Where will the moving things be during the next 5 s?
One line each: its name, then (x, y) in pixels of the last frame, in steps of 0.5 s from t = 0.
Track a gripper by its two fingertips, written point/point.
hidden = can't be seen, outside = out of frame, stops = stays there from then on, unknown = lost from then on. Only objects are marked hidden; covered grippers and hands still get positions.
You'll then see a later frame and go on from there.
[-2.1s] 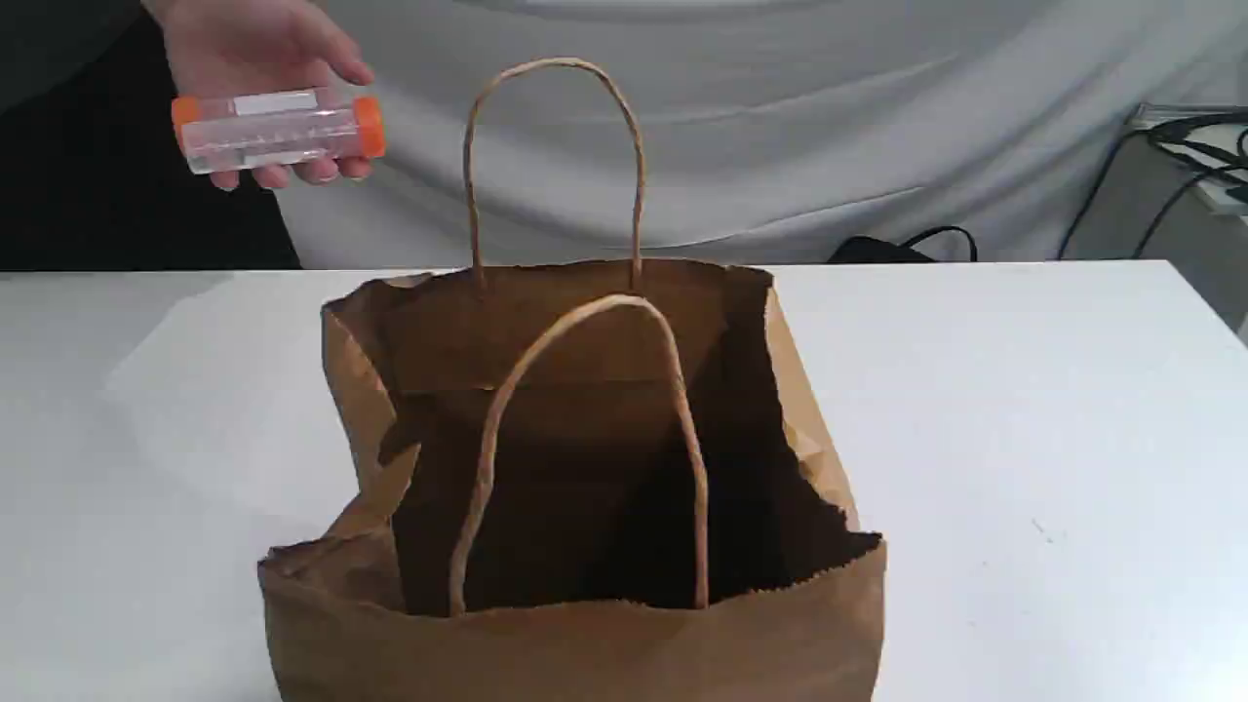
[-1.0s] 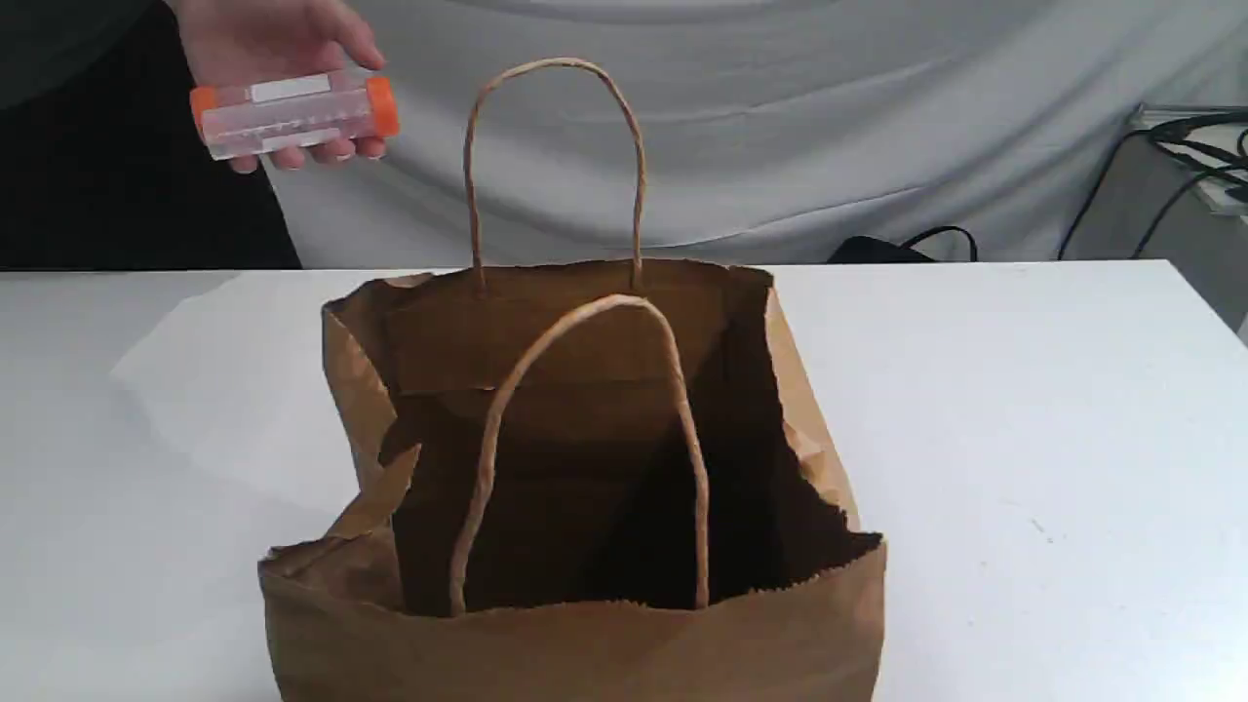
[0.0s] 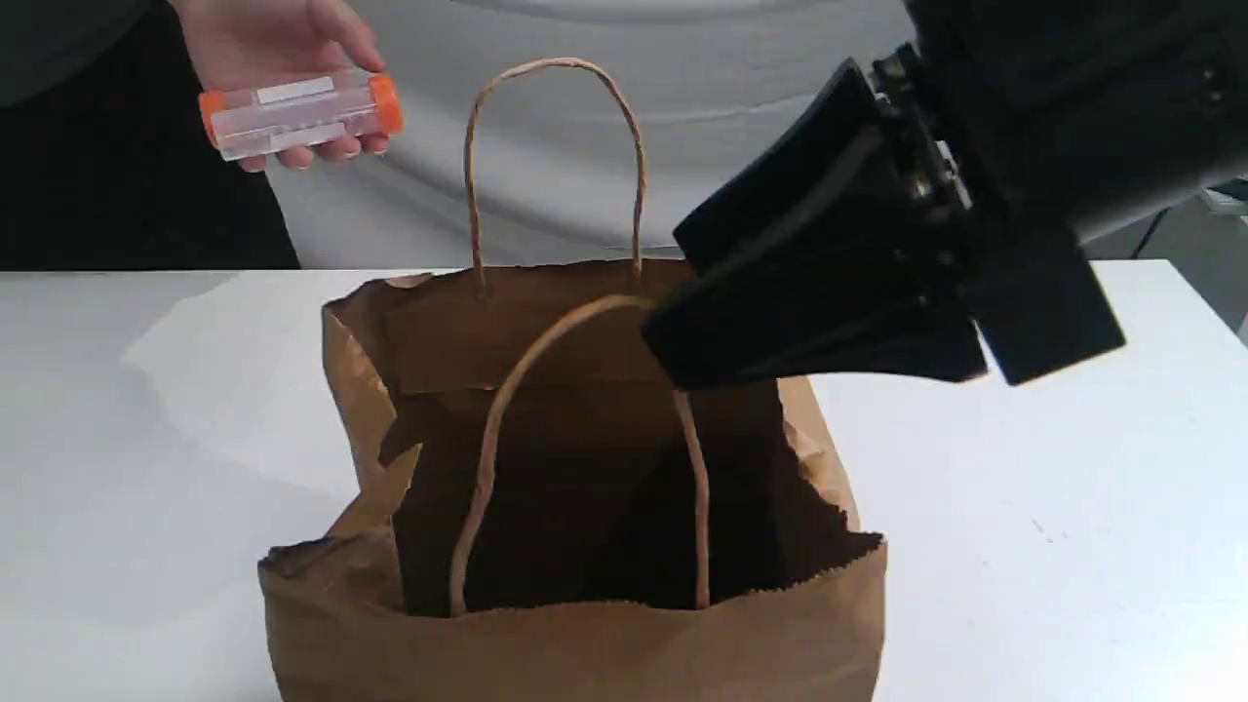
brown paper bag: (573, 499) (573, 499) (570, 504) (568, 507) (569, 507) (569, 507) (569, 507) (569, 507) (592, 493) (647, 457) (703, 421)
left gripper: outside outside outside outside outside (248, 41)/(261, 20) (403, 268)/(426, 240) (442, 337)/(467, 312) (461, 359)/(481, 334) (425, 315)/(446, 291) (389, 272)/(411, 248)
right gripper: (659, 357)/(684, 244) (594, 428)/(620, 312) (594, 436)/(602, 371) (615, 423)/(609, 392) (619, 423)/(612, 391) (623, 423)/(616, 390) (624, 423)/(616, 390) (624, 423)/(616, 390) (624, 423)/(616, 390) outside outside

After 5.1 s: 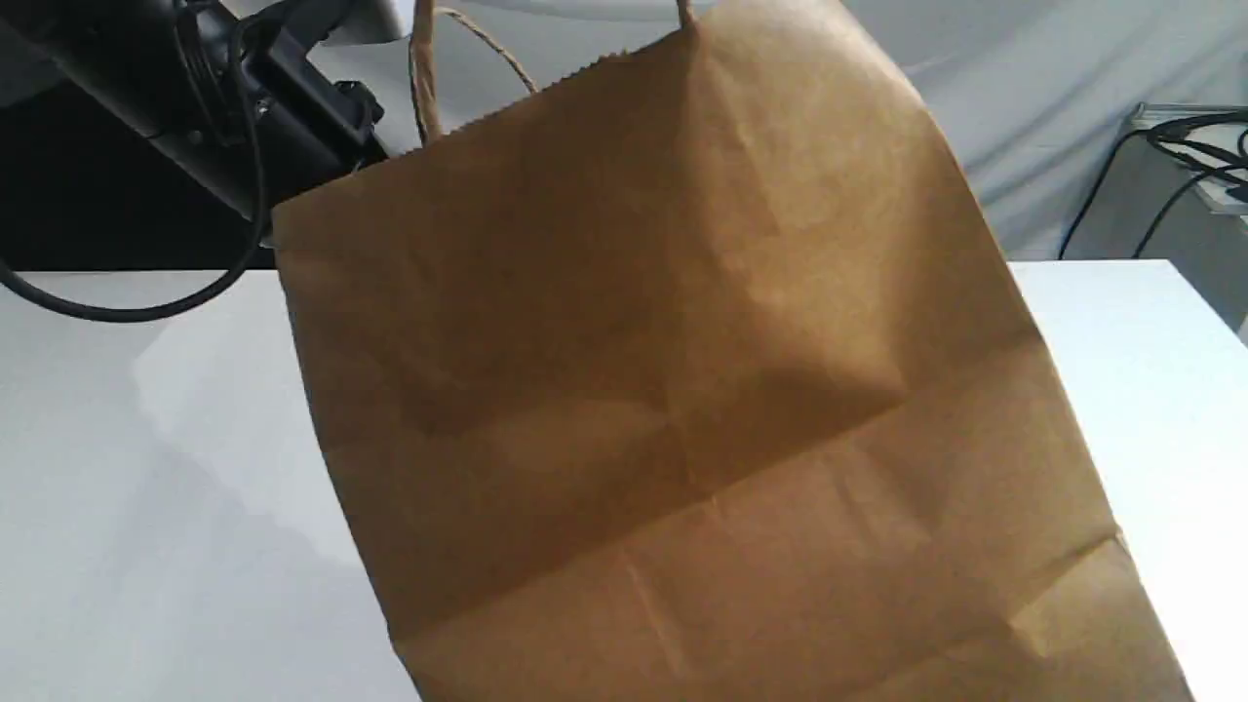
brown paper bag: (714, 413) (684, 419) (654, 425) (611, 428) (549, 424) (503, 425) (510, 431) (513, 432) (514, 431) (520, 430) (528, 429)
left gripper: (382, 263)/(404, 240) (396, 263)/(417, 240) (409, 263)/(431, 240) (419, 253)/(441, 230) (424, 228)/(445, 205) (432, 216)/(451, 193) (444, 230)/(461, 206) (443, 229)/(461, 207) (410, 203)/(429, 181) (349, 145)/(372, 120) (291, 74)/(316, 43)
right gripper: outside outside outside outside outside (485, 361)/(464, 323) (499, 370)/(479, 331) (500, 371)/(478, 331) (497, 368)/(476, 328) (508, 378)/(472, 335) (536, 408)/(464, 355)

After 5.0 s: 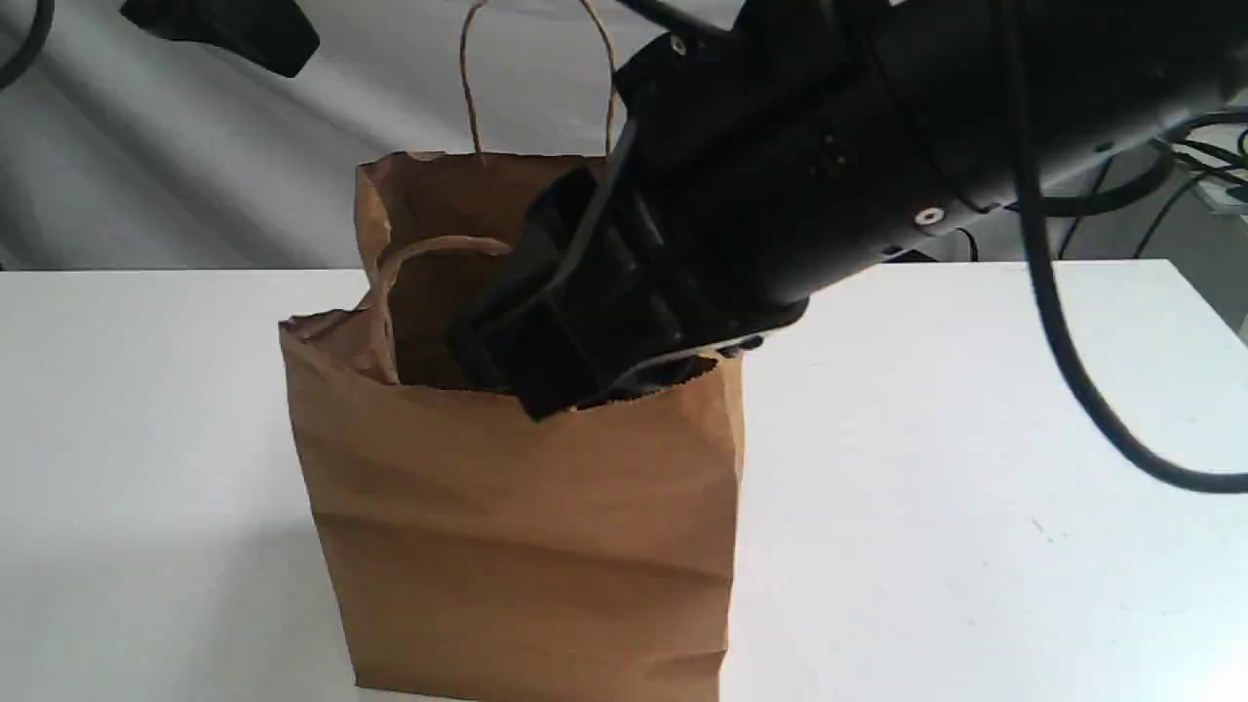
right gripper: (536, 408)/(464, 355) (591, 409)/(497, 363) (758, 361)/(697, 308) (925, 312)/(896, 253) (1092, 263)/(1096, 199) (1062, 298)/(1070, 234) (1065, 265)/(1078, 197) (1121, 237)/(1136, 177) outside outside outside

